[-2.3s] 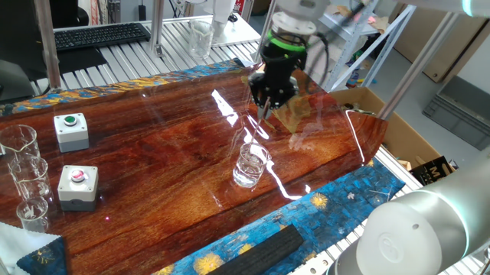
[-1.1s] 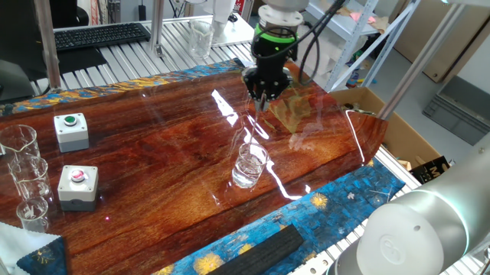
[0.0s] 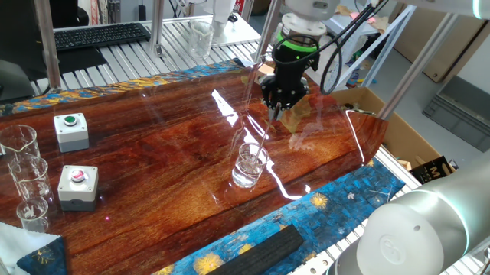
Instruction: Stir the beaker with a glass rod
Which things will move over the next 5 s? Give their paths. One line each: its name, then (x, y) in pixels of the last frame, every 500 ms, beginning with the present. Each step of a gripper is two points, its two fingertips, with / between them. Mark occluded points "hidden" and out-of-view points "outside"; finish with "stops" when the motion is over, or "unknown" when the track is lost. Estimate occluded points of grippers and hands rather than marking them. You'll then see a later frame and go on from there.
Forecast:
glass stirring rod: (265, 137) (261, 132) (259, 129) (263, 135) (268, 140) (266, 137) (262, 132) (260, 131) (265, 137) (270, 142) (268, 138)
gripper: (270, 118)/(273, 119) (265, 117)/(268, 117) (264, 111)/(266, 111) (269, 116)/(272, 117) (273, 123)/(276, 123) (272, 122)/(274, 123) (268, 114)/(271, 115) (268, 113)/(271, 113) (271, 119)/(274, 119) stops

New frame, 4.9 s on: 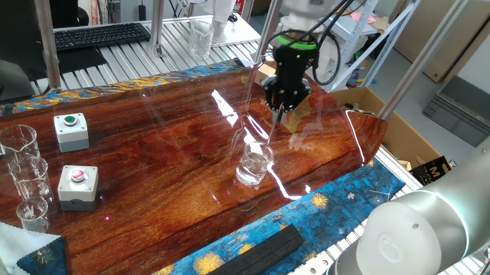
glass stirring rod: (269, 139) (263, 134) (261, 131) (260, 134) (261, 133) (261, 133) (269, 154) (271, 159) stops
gripper: (273, 121)/(275, 122) (270, 119)/(272, 120) (268, 118)/(270, 118) (266, 117)/(268, 118) (268, 119)/(270, 119) (268, 118)/(271, 118) (267, 117)/(273, 118) (263, 116)/(277, 118) (263, 112)/(272, 113) (255, 105)/(255, 105) (244, 110)/(244, 110)

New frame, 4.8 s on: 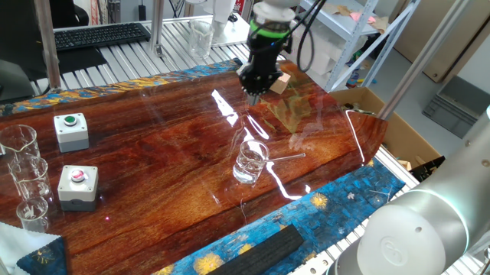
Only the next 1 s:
gripper: (250, 105)/(250, 105) (242, 113)/(242, 113) (240, 115)/(240, 115)

